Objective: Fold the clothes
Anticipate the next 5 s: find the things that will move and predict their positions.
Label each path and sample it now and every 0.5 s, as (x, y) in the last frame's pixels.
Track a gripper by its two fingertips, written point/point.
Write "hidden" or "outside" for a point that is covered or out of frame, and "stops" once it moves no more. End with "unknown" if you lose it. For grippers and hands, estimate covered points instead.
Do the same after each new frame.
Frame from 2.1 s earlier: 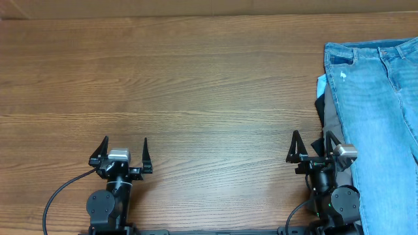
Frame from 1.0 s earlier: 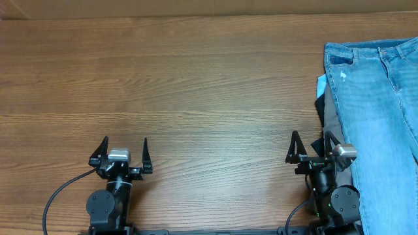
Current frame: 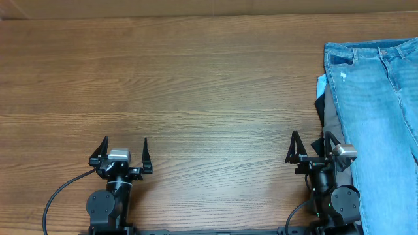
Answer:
light blue jeans: (383, 127) (383, 127) (383, 127) (383, 127) (383, 127) (383, 127) (383, 127) (384, 127) (388, 126) (343, 129) (222, 142)
robot's left gripper: (108, 137)/(144, 138) (108, 137)/(144, 138) (118, 132)/(153, 139) (102, 97)/(142, 98) (112, 81)/(148, 77) (117, 87)/(151, 82) (114, 85)/(149, 80) (115, 85)/(149, 80) (115, 86)/(149, 80) (72, 75)/(114, 64) outside/(39, 85)
robot's right gripper: (295, 132)/(326, 132) (288, 135)/(318, 132) (286, 139)/(315, 136) (278, 97)/(312, 101) (288, 53)/(323, 61) (332, 69)/(353, 81) (331, 85)/(341, 90) (336, 79)/(345, 83) (349, 80)/(349, 80) (335, 3)/(335, 3) (133, 135)/(161, 111)

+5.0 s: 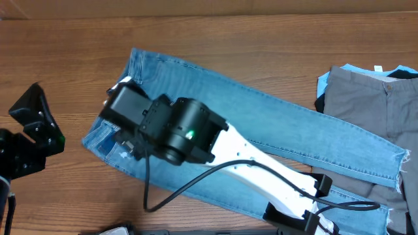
light blue jeans: (222, 142) (222, 142) (222, 142) (222, 142) (213, 142) (189, 143) (166, 144) (156, 144) (156, 142) stops
robot's left gripper: outside/(39, 85) (12, 77)/(67, 60) (115, 57)/(146, 51) (133, 62)/(160, 60) (131, 68)/(143, 66) (46, 104)/(47, 101) (41, 90)/(50, 79) (8, 50)/(34, 38) (7, 49)/(27, 40) (9, 48)/(30, 39) outside/(41, 35)
robot's right gripper: (133, 135)/(161, 111) (230, 48)/(266, 48) (309, 26)/(345, 41) (305, 26)/(342, 41) (304, 26)/(341, 41) (302, 33)/(335, 45) (281, 67)/(305, 75) (300, 82)/(313, 89) (297, 88)/(304, 93) (278, 57)/(281, 60) (298, 59)/(309, 66)

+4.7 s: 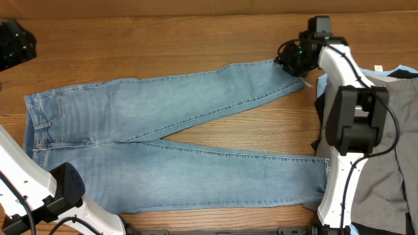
light blue jeans: (155, 140) (155, 140) (155, 140) (155, 140) (155, 140) (155, 140) (155, 140) (156, 140) (162, 141) (167, 141) (167, 141)
robot's left gripper: (5, 50)/(34, 38) outside/(40, 35) outside/(31, 43) (4, 74)/(49, 55) (4, 76)/(48, 57) outside/(32, 70) (53, 96)/(72, 85) (66, 103)/(87, 92) (68, 104)/(91, 92) (43, 127)/(69, 109) (65, 109)/(65, 109)
robot's right gripper: (276, 61)/(284, 68) (311, 65)/(323, 71) (319, 112)/(326, 115) (337, 140)/(341, 144) (362, 124)/(368, 133) (339, 91)/(351, 101) (282, 74)/(285, 76) (282, 81)/(285, 83) (302, 90)/(305, 92) (297, 69)/(307, 74) (275, 71)/(284, 75)

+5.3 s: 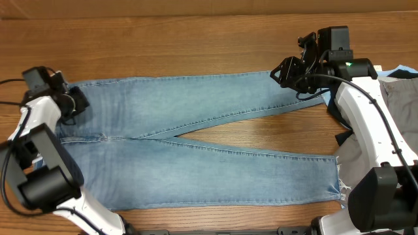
light blue jeans: (167, 141) (155, 134) (150, 131) (150, 130) (151, 127) stops
robot's left gripper: (82, 104)/(82, 104) (73, 89)/(80, 85) (57, 81)/(65, 75) (20, 52)/(32, 45) (0, 87)/(24, 72) outside/(7, 91) (5, 130)/(26, 108) (0, 145)/(18, 123) outside/(18, 122) outside/(18, 122) outside/(12, 143)
robot's right gripper: (272, 75)/(281, 79) (279, 86)/(290, 90) (285, 134)/(297, 140) (290, 146)/(292, 148) (288, 125)/(297, 131) (310, 156)/(322, 168) (310, 160)/(317, 168) (307, 157)/(315, 165) (307, 153)/(313, 158) (308, 165)/(308, 166) (312, 129)/(312, 129)

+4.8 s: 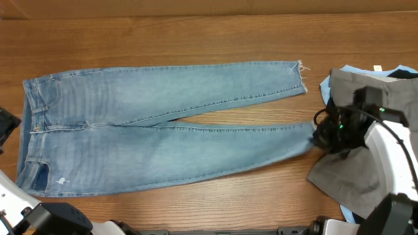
light blue jeans: (152, 125) (152, 123) (152, 123) (152, 123) (154, 120) (172, 124) (181, 117) (162, 116) (151, 115) stops
robot's left gripper: outside/(15, 126) (25, 205)/(31, 180) (31, 205)/(33, 190) (35, 192)/(35, 192) (36, 184)/(36, 184) (3, 180)/(3, 180) (1, 179)/(1, 179) (15, 162)/(15, 162) (10, 154)/(11, 154) (22, 151)/(22, 151) (22, 150)/(22, 150)
robot's right gripper: (313, 138)/(313, 138) (311, 129)/(311, 129) (311, 129)/(311, 129) (311, 129)/(311, 129) (315, 122)/(315, 122) (345, 104)/(345, 104) (365, 87)/(365, 87) (331, 52)/(331, 52) (306, 46)/(306, 46) (303, 46)/(303, 46) (296, 48)/(296, 48)

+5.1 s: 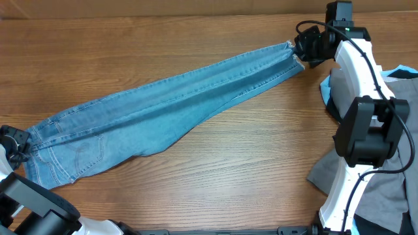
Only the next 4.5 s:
robot's right gripper: (295, 51)/(295, 51) (302, 51)/(302, 51) (307, 53)/(307, 53) (309, 46)/(309, 47) (313, 44)/(313, 44) (301, 56)/(301, 56) (307, 64)/(307, 64) (322, 52)/(322, 52) (308, 58)/(308, 58) (286, 27)/(301, 49)

